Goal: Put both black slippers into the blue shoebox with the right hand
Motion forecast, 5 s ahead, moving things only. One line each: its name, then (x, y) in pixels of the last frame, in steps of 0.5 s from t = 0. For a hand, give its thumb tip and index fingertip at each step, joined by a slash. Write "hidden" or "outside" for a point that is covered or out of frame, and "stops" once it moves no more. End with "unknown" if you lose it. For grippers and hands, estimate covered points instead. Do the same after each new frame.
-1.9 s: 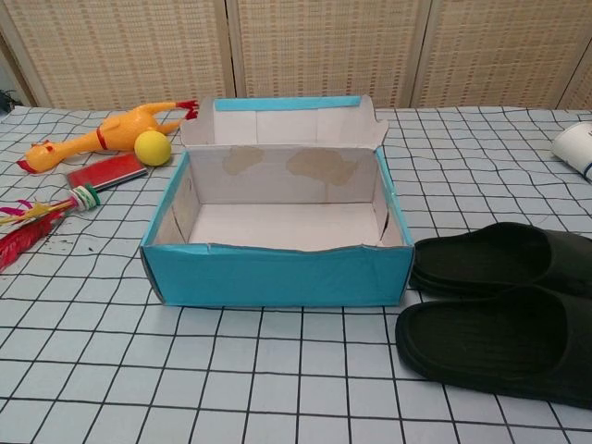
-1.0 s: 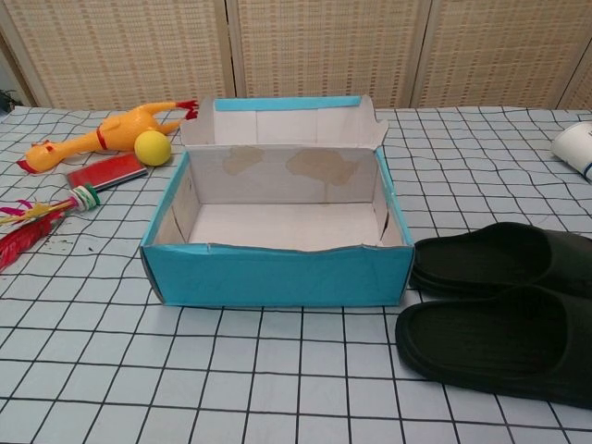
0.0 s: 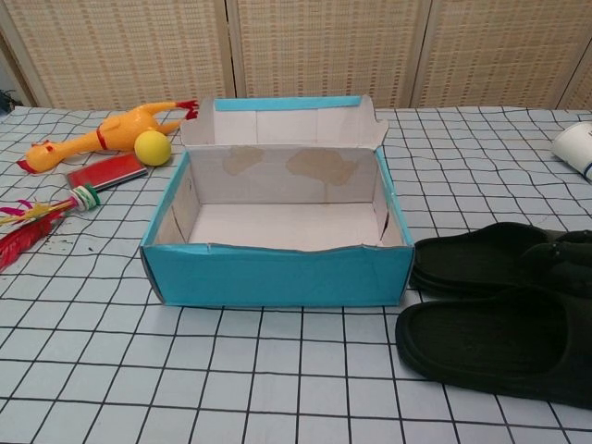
black slipper: (548, 346) (546, 343) (553, 308) (527, 236) (385, 186) (297, 181) (296, 183) (303, 191) (293, 209) (302, 226) (329, 247)
black slipper: (536, 264) (536, 264) (538, 265) (538, 265) (538, 265) (538, 265) (538, 265) (538, 265) (538, 265) (544, 264) (566, 263)
blue shoebox: (279, 211) (279, 211) (279, 206) (279, 205) (279, 205) (279, 205) (286, 207) (292, 209) (293, 214) (303, 219) (324, 223)
silver and black robot hand: (590, 338)/(518, 262) (590, 345)/(529, 284) (590, 305)/(555, 252) (590, 225)/(552, 178) (448, 185)/(410, 131) (343, 181)/(312, 133) (330, 182)/(303, 138) (331, 189)/(305, 149) (328, 207)/(302, 167) (343, 227)/(319, 188) (366, 246)/(337, 211)

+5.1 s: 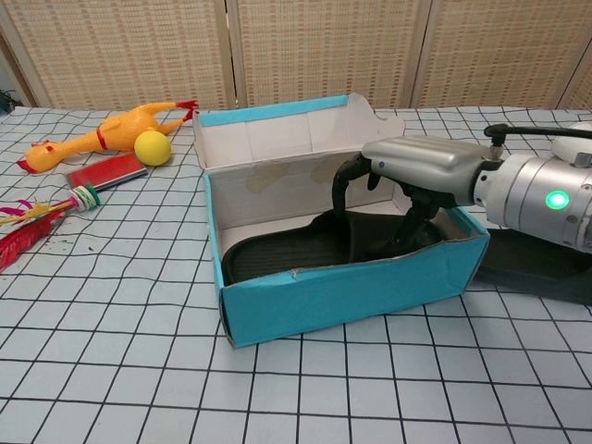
black slipper: (335, 252) (335, 252) (335, 252) (335, 252) (335, 252) (335, 252) (335, 252) (335, 252) (329, 252) (319, 254) (314, 255)
black slipper: (572, 263) (572, 263) (572, 263) (573, 263) (578, 260) (579, 260) (579, 260) (578, 260) (571, 238) (544, 181) (430, 132)
blue shoebox: (329, 224) (329, 224) (329, 224) (329, 224) (329, 224) (329, 224) (329, 224) (329, 224) (326, 225) (318, 228) (314, 230)
silver and black robot hand: (370, 250)/(339, 216) (401, 217)/(339, 117) (536, 223)/(479, 131) (577, 259)/(519, 173) (589, 271)/(532, 186) (590, 263)/(557, 174) (590, 274)/(567, 191) (590, 272)/(563, 218) (590, 247)/(574, 200) (590, 194)/(560, 135) (490, 156)/(449, 80)

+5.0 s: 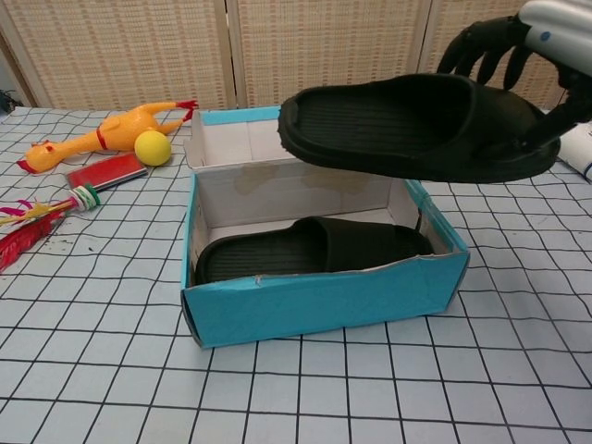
black slipper: (419, 130) (334, 130) (303, 160) (304, 179) (296, 180) (289, 176) (288, 181) (289, 182) (289, 182) (289, 182) (292, 186)
silver and black robot hand: (479, 154)/(438, 78) (387, 157)/(354, 86) (352, 188)/(319, 121) (355, 207)/(318, 143) (346, 215)/(308, 132) (351, 215)/(311, 110) (382, 185)/(349, 98) (331, 144)/(331, 126) (243, 154)/(247, 146) (217, 172)/(220, 164) (238, 195)/(238, 185)

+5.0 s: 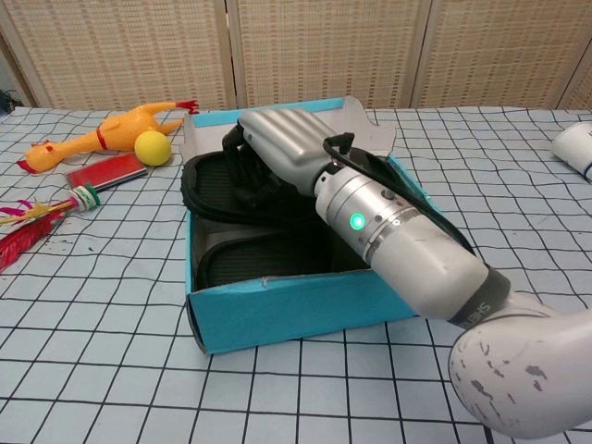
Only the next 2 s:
black slipper: (316, 259) (325, 270) (327, 268) (327, 268) (329, 263)
black slipper: (291, 185) (307, 192) (312, 191) stops
blue shoebox: (315, 231) (324, 228) (327, 228) (327, 228) (327, 220)
silver and black robot hand: (236, 192)/(237, 183) (261, 229)/(257, 215) (261, 228)/(258, 214) (255, 171)/(261, 162) (267, 198)/(269, 187)

